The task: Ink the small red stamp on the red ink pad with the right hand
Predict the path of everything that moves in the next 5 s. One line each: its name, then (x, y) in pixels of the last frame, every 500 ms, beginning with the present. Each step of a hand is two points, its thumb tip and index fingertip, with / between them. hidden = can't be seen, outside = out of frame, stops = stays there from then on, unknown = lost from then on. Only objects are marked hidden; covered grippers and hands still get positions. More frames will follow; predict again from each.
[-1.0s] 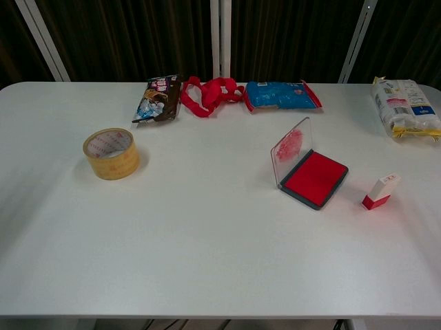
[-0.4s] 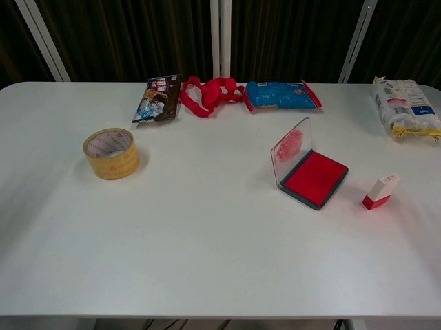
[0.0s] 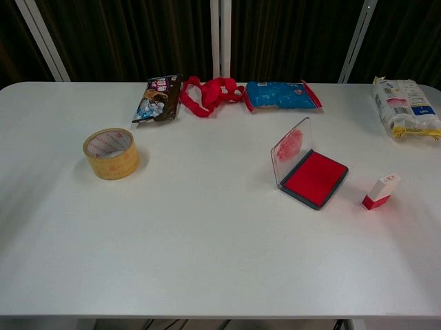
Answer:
small red and white stamp: (381, 191) (381, 191) (381, 191) (381, 191) (380, 191) (379, 187) (375, 177) (351, 163) (329, 168) (324, 170) (330, 156)
right robot hand: outside (440, 155)/(429, 97) (404, 201)/(362, 147) (391, 197)/(367, 167) (381, 195)/(368, 177) (380, 191)/(372, 178) (375, 182)/(369, 169) (350, 167)/(342, 156) (328, 172)/(319, 161) (322, 175)/(314, 164) (327, 161)/(319, 150)

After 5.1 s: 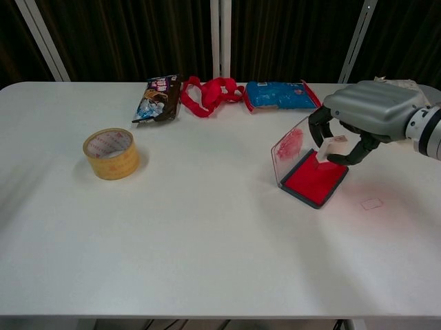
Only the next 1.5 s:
small red and white stamp: (331, 153) (377, 182) (378, 190) (377, 192)
right robot hand: (329, 157)/(321, 146) (377, 186)/(369, 176) (378, 194)/(370, 183) (378, 196)/(368, 185)

